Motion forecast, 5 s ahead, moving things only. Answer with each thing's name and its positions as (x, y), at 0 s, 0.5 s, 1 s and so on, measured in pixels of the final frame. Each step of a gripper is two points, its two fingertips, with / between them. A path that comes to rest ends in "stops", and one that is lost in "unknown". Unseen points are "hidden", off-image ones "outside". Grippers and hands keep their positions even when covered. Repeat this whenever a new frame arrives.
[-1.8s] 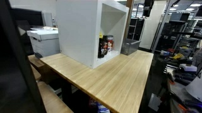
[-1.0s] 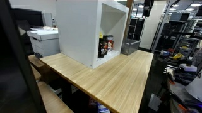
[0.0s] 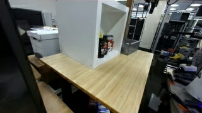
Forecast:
gripper: (150, 14)/(145, 11) (155, 14)/(149, 10) (158, 13)/(151, 9) (157, 13)/(150, 8) (153, 16)/(145, 11) (150, 19)/(143, 15) (150, 19)/(142, 15) (150, 19)/(142, 15) (149, 19)/(142, 16) (149, 20)/(141, 18) (145, 22)/(138, 21)

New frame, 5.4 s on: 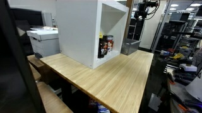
gripper: (142, 22)/(136, 23) (138, 23)/(133, 24) (136, 24)/(131, 25) (135, 24)/(130, 25) (134, 24)/(130, 25) (130, 26)/(126, 27) (127, 30)/(123, 30) (125, 32)/(122, 32) (123, 35)/(120, 36) (121, 38)/(118, 39) (121, 38)/(118, 40)

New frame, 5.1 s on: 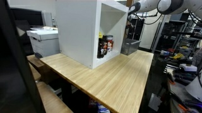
gripper: (121, 38)/(118, 40) (120, 39)/(117, 40) (116, 44)/(113, 45) (117, 45)/(114, 46) (117, 45)/(114, 46) (117, 45)/(114, 46) (118, 45)/(115, 46) stops

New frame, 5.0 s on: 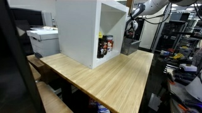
gripper: (119, 43)/(116, 45) (118, 45)/(116, 46) (120, 47)/(118, 47) (124, 48)/(121, 48) (124, 48)/(121, 48) (124, 48)/(122, 48) (125, 48)/(123, 48) (126, 47)/(124, 47) (127, 46)/(124, 47) stops

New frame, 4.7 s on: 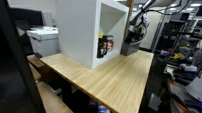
gripper: (128, 45)/(125, 46) (128, 45)/(125, 45) (129, 45)/(127, 45) (128, 45)/(127, 45) (128, 45)/(128, 45) (128, 45)/(128, 45) (129, 44)/(129, 44) (130, 44)/(130, 44) (131, 44)/(131, 44) (133, 44)/(133, 44) (135, 44)/(135, 44)

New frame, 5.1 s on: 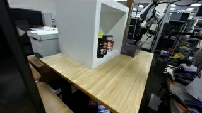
gripper: (135, 44)/(135, 44) (135, 43)/(135, 43) (136, 42)/(136, 42) (139, 40)/(138, 40) (139, 39)/(139, 39) (140, 39)/(139, 39) (141, 39)/(138, 38) (140, 38)/(137, 38) (139, 39)/(137, 38) (139, 41)/(136, 40) (138, 41)/(135, 40)

